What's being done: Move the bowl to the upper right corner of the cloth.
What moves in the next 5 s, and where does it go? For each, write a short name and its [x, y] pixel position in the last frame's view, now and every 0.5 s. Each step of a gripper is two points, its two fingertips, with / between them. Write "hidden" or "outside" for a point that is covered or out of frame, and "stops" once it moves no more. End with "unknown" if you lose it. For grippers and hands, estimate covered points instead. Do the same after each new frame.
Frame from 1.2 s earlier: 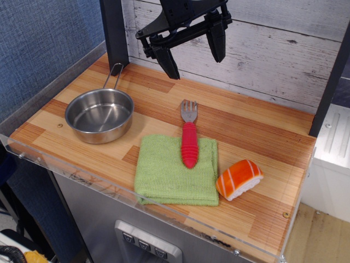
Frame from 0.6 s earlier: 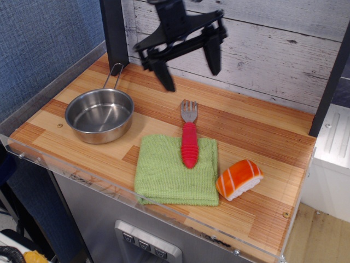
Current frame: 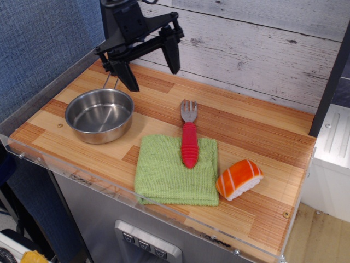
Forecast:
small steel pan with wire handle: [100, 114] [100, 114] [100, 114] [100, 118] [100, 124] [103, 124] [121, 112] [167, 104] [212, 109] [230, 121] [234, 129]
black two-finger gripper: [136, 91]/[176, 73] [120, 104]/[158, 87] [113, 122]/[150, 109] [117, 126]/[146, 118] [126, 125]/[141, 122] [132, 120]/[142, 119] [149, 105]/[159, 104] [196, 98]/[207, 96] [242, 107]/[253, 106] [260, 124]/[272, 124] [262, 139]/[276, 138]

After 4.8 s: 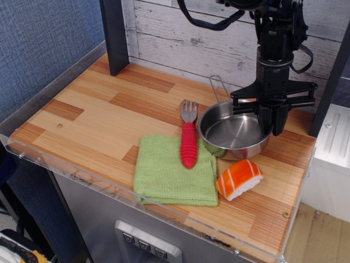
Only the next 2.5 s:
black two-finger gripper: [265, 135]/[277, 135] [256, 143]/[277, 140] [247, 145]/[284, 140] [242, 126]/[286, 118] [238, 93]/[287, 80] [235, 59]/[287, 43]

